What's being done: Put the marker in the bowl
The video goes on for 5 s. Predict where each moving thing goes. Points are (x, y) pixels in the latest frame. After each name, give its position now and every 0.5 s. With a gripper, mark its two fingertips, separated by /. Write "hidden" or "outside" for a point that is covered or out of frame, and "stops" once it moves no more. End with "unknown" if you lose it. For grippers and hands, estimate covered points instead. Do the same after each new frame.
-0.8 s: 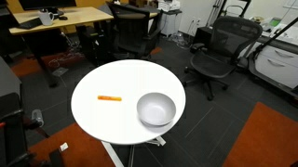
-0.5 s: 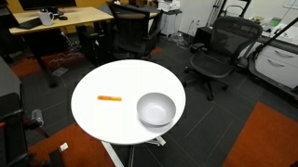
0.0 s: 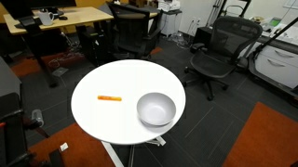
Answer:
orange marker: (109, 98) (109, 98) (109, 98) (109, 98) (109, 98) (109, 98) (110, 97) (114, 94) (122, 85) (140, 71) (147, 79)
gripper: (40, 32)/(24, 12) (87, 64)/(80, 46) (101, 82)/(99, 67) (112, 95)/(112, 81) (117, 102)/(116, 89) (119, 106)/(119, 92) (122, 104)/(121, 98) (122, 102)/(122, 99) (133, 87)/(133, 85) (159, 67)/(159, 64) (174, 70)/(174, 67)

